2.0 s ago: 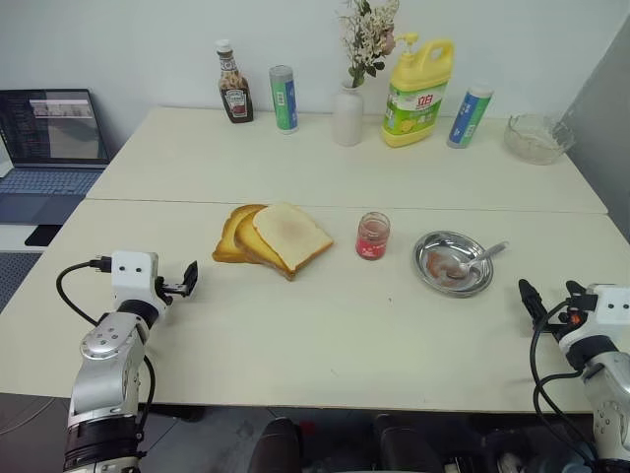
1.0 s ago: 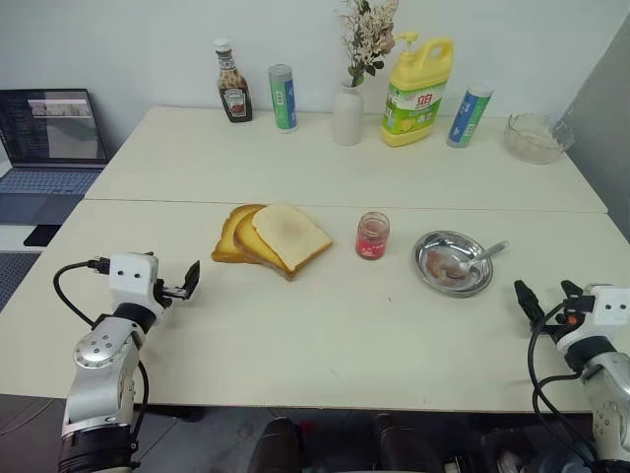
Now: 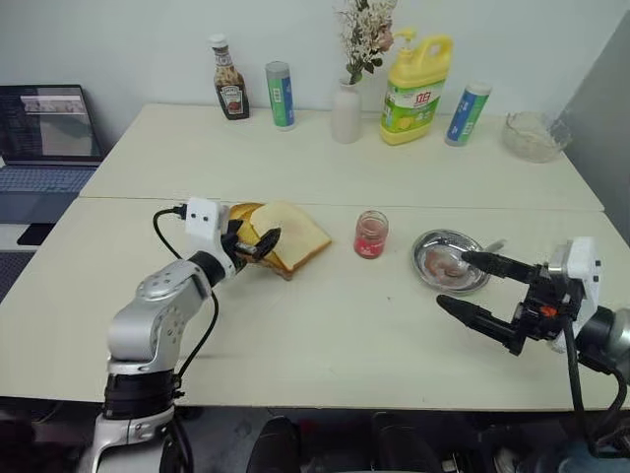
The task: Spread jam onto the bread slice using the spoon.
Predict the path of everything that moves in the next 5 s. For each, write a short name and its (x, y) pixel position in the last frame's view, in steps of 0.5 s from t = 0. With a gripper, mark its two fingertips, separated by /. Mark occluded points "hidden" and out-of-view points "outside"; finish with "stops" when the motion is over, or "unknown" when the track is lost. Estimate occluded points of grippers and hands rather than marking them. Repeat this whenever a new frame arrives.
white bread slice: (291, 236) (291, 236) (298, 235) (317, 253) (342, 281) (359, 304) (356, 311) (357, 324) (358, 314) (354, 307) (352, 307)
left gripper: (280, 230)/(241, 220) (280, 226)/(248, 226) (280, 226)/(260, 227) (294, 246)/(288, 248) (322, 278)/(319, 279) (342, 301)/(340, 303) (342, 304)/(340, 305) (342, 300)/(340, 302) (339, 285)/(337, 286) (335, 283)/(328, 273) (325, 282)/(308, 255)
right gripper: (437, 298)/(462, 255) (425, 291)/(440, 241) (420, 300)/(438, 249) (426, 306)/(444, 256) (437, 314)/(455, 265) (445, 322)/(462, 271) (448, 330)/(464, 279) (450, 345)/(464, 293) (441, 372)/(450, 317) stops

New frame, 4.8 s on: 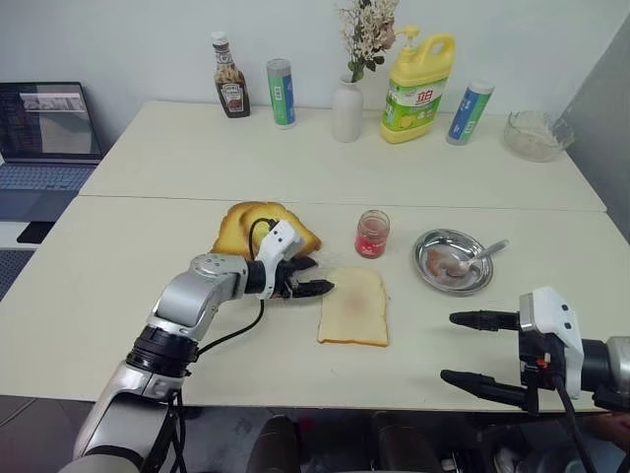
metal spoon: (474, 261) (474, 261) (474, 261) (474, 261) (473, 259) (472, 256) (482, 248) (456, 202) (404, 180) (380, 200) (375, 219)
left gripper: (335, 286)/(318, 263) (310, 276)/(293, 242) (304, 305)/(299, 252) (316, 322)/(317, 259) (326, 325)/(327, 262) (322, 323)/(323, 262) (316, 306)/(309, 250) (309, 288)/(293, 239) (309, 281)/(289, 236) (318, 276)/(296, 231) (323, 274)/(302, 230)
right gripper: (440, 373)/(449, 317) (445, 370)/(455, 314) (484, 297)/(511, 277) (494, 253)/(511, 254) (483, 237)/(489, 245) (482, 232)/(486, 240) (495, 224)/(497, 229) (468, 171)/(470, 176) (408, 148)/(410, 152) (374, 175)/(377, 176) (365, 199)/(367, 199)

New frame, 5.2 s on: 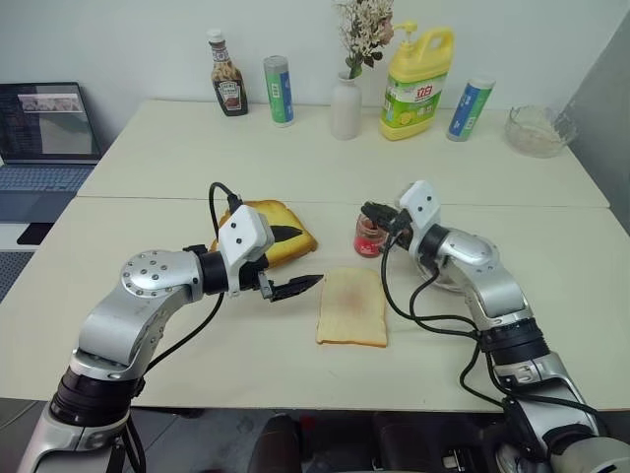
metal spoon: (374, 226) (375, 223) (379, 219) (378, 219) (376, 210) (380, 208) (383, 202) (388, 194) (387, 195) (376, 212) (354, 270)
glass jam jar: (372, 236) (371, 234) (372, 232) (370, 231) (363, 235) (363, 235) (363, 235) (363, 235) (363, 235) (362, 234) (358, 234)
left gripper: (324, 275)/(303, 232) (323, 275)/(303, 232) (324, 276)/(303, 232) (323, 277)/(302, 234) (323, 280)/(303, 236) (324, 280)/(304, 236) (324, 279)/(304, 236) (323, 278)/(303, 235) (326, 275)/(306, 233) (313, 288)/(292, 243) (282, 353)/(269, 298)
right gripper: (362, 207)/(364, 207) (367, 205)/(369, 206) (380, 199)/(382, 202) (381, 198)/(383, 201) (379, 188)/(381, 191) (387, 186)/(389, 189) (394, 179)/(395, 182) (404, 169)/(405, 173) (405, 169)/(406, 173) (389, 182)/(390, 185) (352, 239)/(354, 240)

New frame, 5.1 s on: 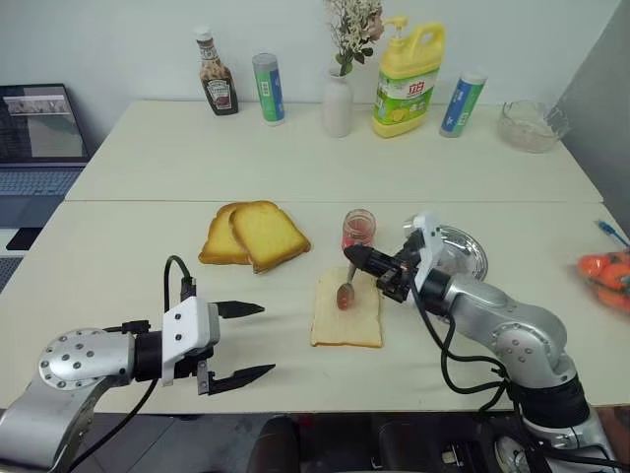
metal spoon: (349, 282) (339, 275) (339, 274) (344, 260) (346, 264) (348, 282) (348, 285) (356, 283) (361, 284) (364, 287) (362, 296)
left gripper: (276, 366)/(265, 309) (291, 356)/(279, 301) (290, 357)/(279, 302) (290, 357)/(278, 302) (294, 350)/(281, 295) (297, 343)/(285, 288) stops
right gripper: (345, 250)/(346, 251) (329, 253)/(332, 250) (327, 256)/(331, 251) (337, 238)/(340, 235) (347, 236)/(349, 236) (358, 252)/(359, 255) (361, 260)/(362, 262) (373, 260)/(374, 263) (376, 261)/(377, 264) (378, 263)/(379, 266) (375, 269)/(376, 272)

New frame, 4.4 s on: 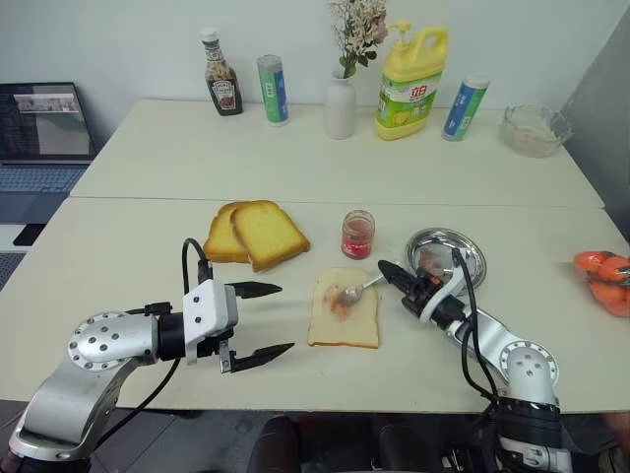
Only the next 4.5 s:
metal spoon: (364, 286) (362, 294) (360, 302) (380, 294) (451, 261) (474, 253) (473, 255) (469, 260) stops
left gripper: (295, 344)/(282, 289) (294, 344)/(282, 289) (292, 345)/(281, 289) (304, 338)/(293, 282) (355, 308)/(346, 248) (383, 302)/(377, 243) (387, 306)/(382, 246) (386, 302)/(380, 243) (385, 300)/(378, 242) (299, 279)/(281, 234)
right gripper: (379, 262)/(380, 265) (376, 268)/(377, 271) (373, 274)/(374, 277) (393, 265)/(394, 269) (468, 238)/(469, 241) (493, 233)/(494, 237) (482, 238)/(494, 242) (460, 252)/(495, 256) (481, 235)/(522, 234) (459, 260)/(494, 233)

